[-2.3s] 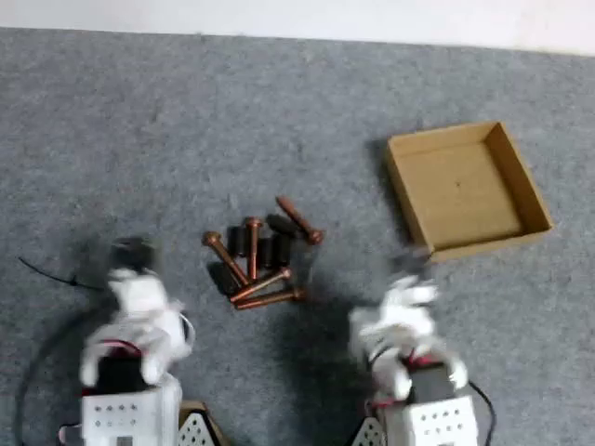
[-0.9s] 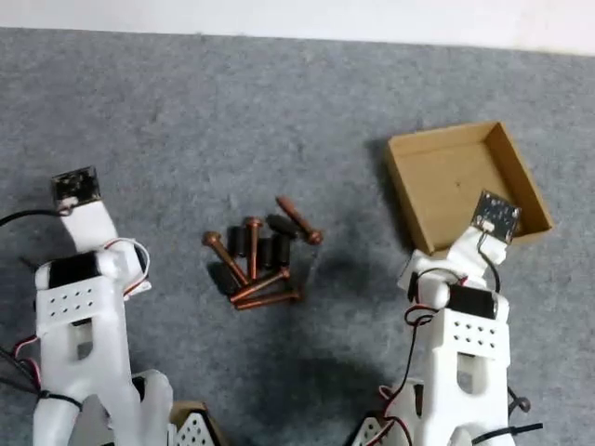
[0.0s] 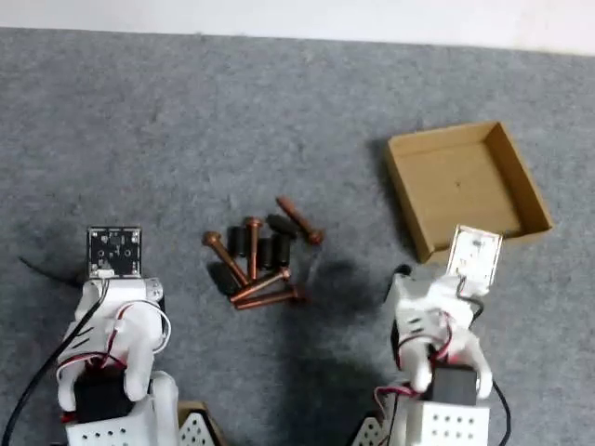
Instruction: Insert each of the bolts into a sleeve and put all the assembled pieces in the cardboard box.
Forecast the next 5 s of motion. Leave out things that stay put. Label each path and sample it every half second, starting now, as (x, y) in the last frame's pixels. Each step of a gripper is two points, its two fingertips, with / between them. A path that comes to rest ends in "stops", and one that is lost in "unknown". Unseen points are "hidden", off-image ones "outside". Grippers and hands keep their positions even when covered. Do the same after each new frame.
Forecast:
copper bolt: (253, 248) (253, 248) (253, 248) (253, 248) (253, 248) (253, 248) (253, 248) (253, 248) (254, 243) (256, 237) (260, 234)
left gripper: (132, 279)/(139, 279) (140, 261)/(148, 261) (149, 243)/(157, 243) (147, 253)/(155, 253) (146, 263)/(154, 263) (145, 271)/(152, 271) (145, 271)/(152, 271) (135, 271)/(142, 270) stops
right gripper: (399, 269)/(407, 269) (399, 269)/(407, 269) (399, 269)/(406, 269) (369, 271)/(377, 270) (339, 272)/(347, 271) (317, 265)/(325, 263) (293, 247)/(306, 244) (268, 250)/(290, 244) (265, 249)/(290, 243) (267, 247)/(293, 241) (273, 245)/(298, 239)

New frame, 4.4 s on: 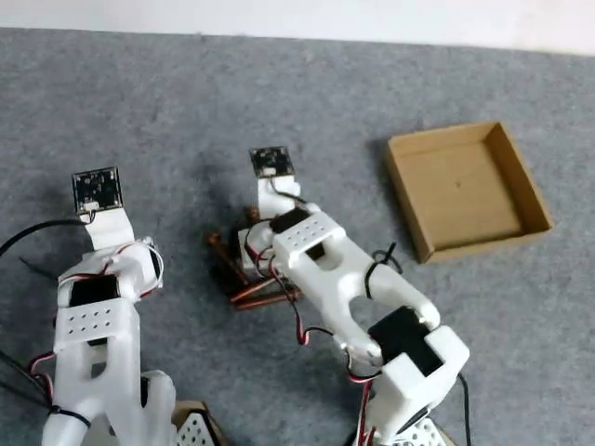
right gripper: (266, 247)/(292, 242) (272, 245)/(297, 240) (279, 244)/(303, 238) (287, 242)/(311, 237) (294, 241)/(320, 236) (302, 239)/(329, 234) (305, 243)/(333, 239) (299, 243)/(328, 238) (294, 243)/(324, 238) (289, 244)/(318, 240) (286, 244)/(315, 241)

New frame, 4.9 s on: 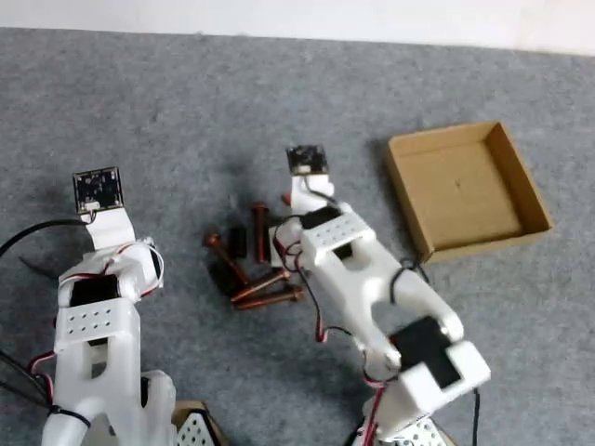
copper bolt: (307, 215) (309, 212) (311, 209) (312, 207) stops
right gripper: (284, 244)/(313, 242) (290, 241)/(319, 240) (296, 238)/(325, 238) (302, 235)/(330, 235) (304, 231)/(331, 230) (305, 229)/(331, 228) (304, 231)/(330, 229) (304, 231)/(330, 230) (311, 227)/(334, 228) stops

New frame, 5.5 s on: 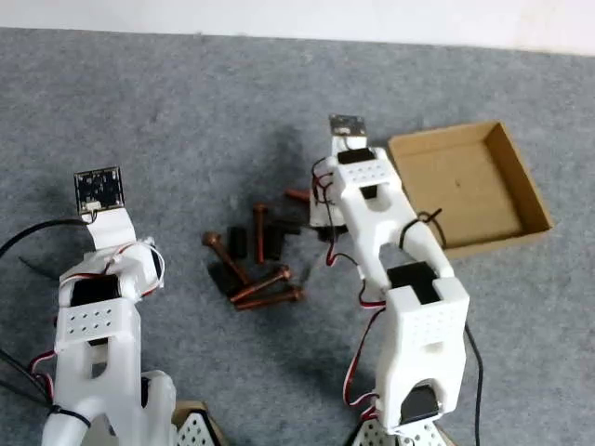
black sleeve: (328, 228) (339, 229) hidden (359, 247) (365, 245) (372, 243) (372, 241) (372, 237) stops
left gripper: (132, 271)/(139, 269) (132, 270)/(139, 269) (161, 269)/(169, 268) (180, 258)/(187, 257) (211, 236)/(218, 236) (241, 226)/(251, 227) (247, 222)/(261, 224) (243, 215)/(265, 217) (240, 213)/(266, 213) (239, 217)/(265, 217) (241, 221)/(266, 222)
right gripper: (320, 227)/(337, 228) (331, 228)/(349, 228) (348, 238)/(366, 237) (351, 248)/(368, 246) (357, 246)/(375, 245) (363, 244)/(381, 243) (363, 243)/(381, 241) stops

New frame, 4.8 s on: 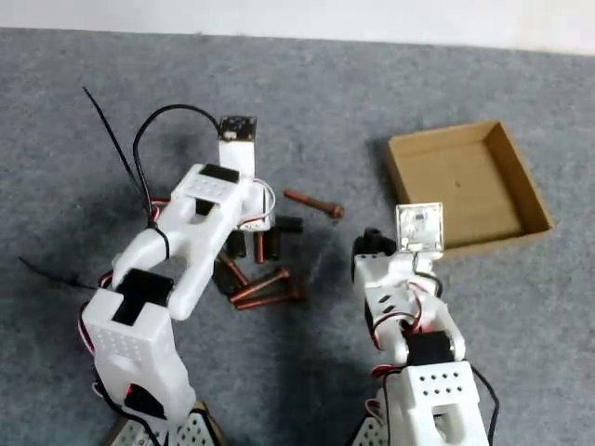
copper bolt: (259, 232) (259, 232) (255, 233) (251, 233) hidden hidden (222, 204) (217, 201) (213, 198) (218, 197) (227, 198)
black sleeve: (372, 236) (372, 236) (372, 236) (372, 236) (372, 236) (372, 236) (372, 222) (367, 210) (352, 211) (325, 222) (292, 238)
left gripper: (240, 222)/(266, 222) (243, 220)/(266, 221) (245, 221)/(262, 222) (247, 221)/(258, 224) (236, 222)/(246, 225) (222, 223)/(232, 225) (215, 213)/(227, 216) (210, 201)/(223, 203) (205, 197)/(221, 198) (211, 197)/(227, 197) (222, 197)/(238, 198)
right gripper: (363, 238)/(381, 237) (363, 238)/(381, 237) (363, 238)/(381, 237) (363, 238)/(381, 237) (363, 238)/(381, 237) (363, 238)/(381, 237) (363, 223)/(381, 221) (358, 212)/(376, 209) (343, 213)/(361, 210) (317, 225)/(333, 219) (285, 243)/(299, 233)

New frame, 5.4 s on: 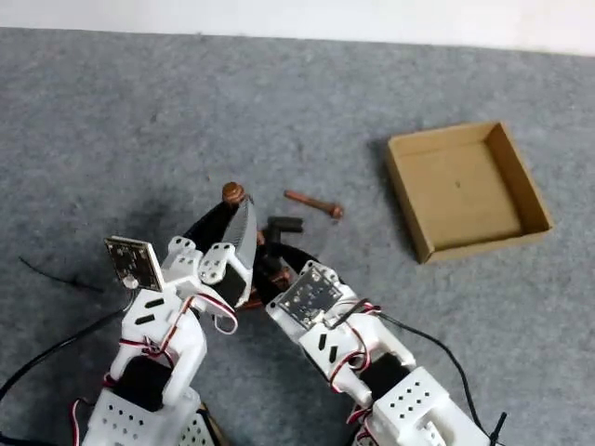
copper bolt: (235, 199) (237, 200) (248, 207) (259, 219) (268, 229) hidden hidden (384, 177) (431, 162) (461, 170) (453, 197)
black sleeve: (265, 251) (269, 244) (271, 242) (273, 241) (275, 240) (281, 237) (310, 222) (369, 190) hidden hidden hidden
left gripper: (231, 198)/(247, 198) (233, 199)/(249, 198) (244, 206)/(259, 206) (254, 218)/(270, 217) (260, 227)/(303, 232) (248, 219)/(302, 223) (228, 207)/(267, 205) (205, 194)/(217, 194) (200, 191)/(206, 191) stops
right gripper: (259, 256)/(272, 244) (262, 251)/(277, 240) (263, 249)/(278, 239) (267, 247)/(281, 236) (269, 245)/(284, 235) (274, 242)/(290, 233) (302, 226)/(319, 218) (361, 190)/(380, 187) (419, 168)/(437, 170) (448, 159)/(471, 164) (439, 161)/(470, 168)

